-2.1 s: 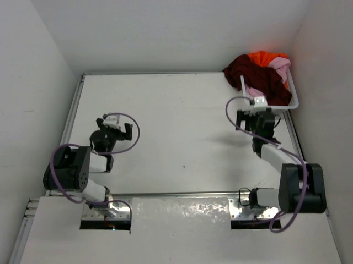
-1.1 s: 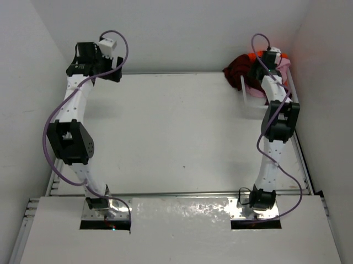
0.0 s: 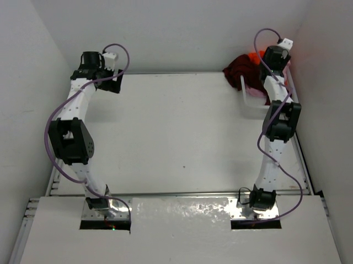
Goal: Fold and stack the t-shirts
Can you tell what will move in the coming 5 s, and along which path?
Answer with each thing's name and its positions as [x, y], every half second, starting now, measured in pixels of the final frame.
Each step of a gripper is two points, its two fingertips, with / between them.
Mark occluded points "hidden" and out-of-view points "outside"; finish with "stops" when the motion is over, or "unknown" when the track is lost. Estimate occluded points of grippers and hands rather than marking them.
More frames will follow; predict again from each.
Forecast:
pink t-shirt: [269, 77] [269, 78] [269, 78] [268, 85] [269, 88] [269, 88] [267, 77] [272, 53] [231, 44] [161, 92] [163, 117]
dark red t-shirt: [257, 79] [257, 79] [257, 79] [255, 81] [252, 85] stops
orange t-shirt: [269, 65] [269, 65] [269, 65] [269, 68] [269, 72] [269, 72] stops
robot's left gripper: [103, 84]/[120, 89] [103, 92]/[120, 97] [103, 93]/[120, 99] [104, 94]/[121, 99] [107, 95]/[123, 101] [107, 97]/[123, 103] [108, 98]/[124, 103] [108, 89]/[125, 95] [101, 75]/[120, 79] [81, 60]/[102, 62] [104, 118]/[118, 124]
robot's right gripper: [268, 62]/[279, 67] [275, 67]/[281, 70] [278, 70]/[278, 70] [267, 85]/[267, 85] [271, 81]/[279, 87] [267, 91]/[267, 91] [263, 77]/[263, 77] [293, 19]/[294, 19] outside [183, 57]/[184, 57] [207, 110]/[225, 110]

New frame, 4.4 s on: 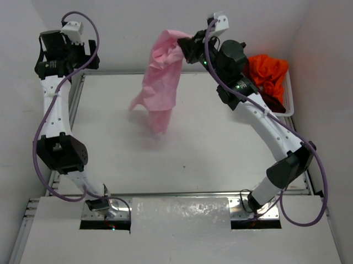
pink t-shirt: [161, 82] [163, 117] [163, 117] [166, 116] [168, 116] [158, 90] [140, 71] [138, 97] [139, 129] [137, 140] [136, 139]
robot's left gripper: [80, 57]/[101, 60] [97, 98]/[113, 104] [102, 117]/[111, 118] [119, 128]/[129, 133] [125, 129]/[125, 130] [108, 91]/[109, 91] [92, 31]/[94, 32] [121, 137]/[121, 138] [111, 148]/[111, 149] [114, 151]/[114, 152] [110, 139]/[111, 139]
robot's right gripper: [181, 38]/[181, 38] [202, 109]/[219, 111] [171, 126]/[176, 123] [169, 139]/[176, 135] [156, 141]/[163, 134] [180, 108]/[180, 108] [229, 19]/[229, 19] [198, 97]/[200, 97] [184, 115]/[196, 114] [181, 145]/[193, 141] [188, 140]/[188, 140]

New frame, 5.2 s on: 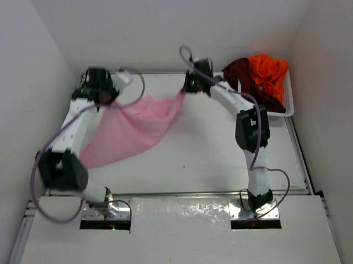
pink t-shirt: [131, 129] [166, 63] [169, 97] [167, 124] [167, 124] [167, 124] [167, 120] [167, 116] [165, 119] [163, 123] [164, 120]
robot's left gripper: [109, 99]/[110, 100] [108, 42]/[110, 43] [117, 126]/[118, 127] [102, 142]/[110, 158] [113, 156]/[118, 171] [108, 168]/[108, 169] [112, 149]/[112, 150] [112, 128]/[113, 129] [104, 142]/[105, 143] [103, 171]/[103, 171] [107, 145]/[108, 145]
robot's right gripper: [184, 91]/[184, 91] [224, 24]/[224, 25] [211, 126]/[212, 126] [214, 161]/[214, 161] [212, 163]/[212, 163] [212, 164]/[212, 164] [212, 138]/[212, 138] [211, 115]/[211, 115] [212, 116]/[213, 116] [216, 157]/[217, 157] [206, 116]/[207, 116]

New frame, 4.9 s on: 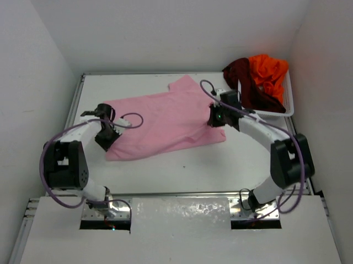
pink t-shirt: [164, 120] [164, 119] [164, 118] [164, 118] [166, 122] [169, 127] [175, 138] [178, 144] stops
robot's left gripper: [107, 151]/[107, 151] [106, 146]/[107, 146] [102, 143]/[108, 146] [93, 138]/[104, 140] [106, 152]/[115, 153] [109, 153]/[110, 154] [101, 166]/[113, 170] [87, 97]/[104, 100] [115, 114]/[129, 114] [124, 116]/[129, 116] [126, 119]/[127, 119]
robot's right gripper: [209, 124]/[209, 124] [205, 116]/[205, 116] [204, 116]/[209, 116] [211, 114]/[222, 113] [216, 131]/[222, 132] [223, 147]/[223, 147] [226, 170]/[237, 172] [215, 101]/[229, 100] [204, 101]/[215, 101] [207, 102]/[215, 102] [214, 113]/[214, 113]

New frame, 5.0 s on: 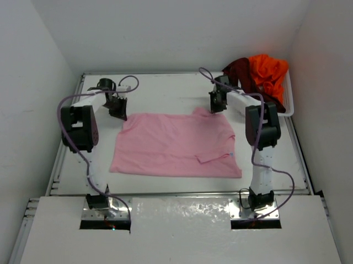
pink t-shirt: [176, 145] [176, 154] [176, 155] [175, 157] stops
robot's left gripper: [127, 119]/[127, 119] [119, 131]/[120, 132] [118, 142]/[118, 142] [115, 147]/[117, 149] [104, 121]/[112, 130] [131, 135]/[133, 138] [193, 143]/[194, 153] [202, 156]/[202, 161] [201, 159]/[201, 160] [201, 159]/[201, 160] [201, 156]/[201, 157]
robot's right gripper: [213, 111]/[213, 111] [226, 138]/[226, 138] [226, 147]/[226, 147] [224, 153]/[226, 153] [225, 148]/[234, 147] [219, 146]/[223, 145] [220, 160]/[221, 160] [222, 162]/[227, 163] [223, 166]/[230, 168] [226, 167]/[226, 167] [230, 162]/[230, 162]

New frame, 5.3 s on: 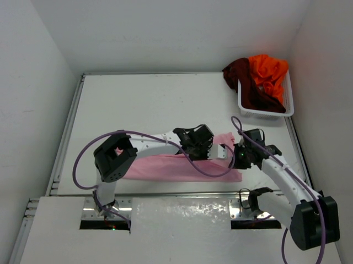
robot's left gripper: [201, 158]/[201, 159] [196, 156]/[194, 172] [155, 116]/[157, 120] [122, 137]/[127, 139] [114, 122]/[122, 125] [118, 146]/[123, 147] [120, 145]/[121, 145] [118, 142]/[119, 142] [114, 158]/[117, 160] [107, 125]/[115, 132] [110, 136]/[120, 139]
robot's right gripper: [230, 166]/[230, 166] [230, 166]/[235, 167] [228, 140]/[230, 140] [228, 142]/[230, 142] [228, 141]/[230, 141] [228, 141]/[230, 141] [228, 141]/[230, 141] [229, 141]/[230, 141] [229, 141]/[230, 141] [228, 140]/[235, 140] [226, 143]/[231, 143]

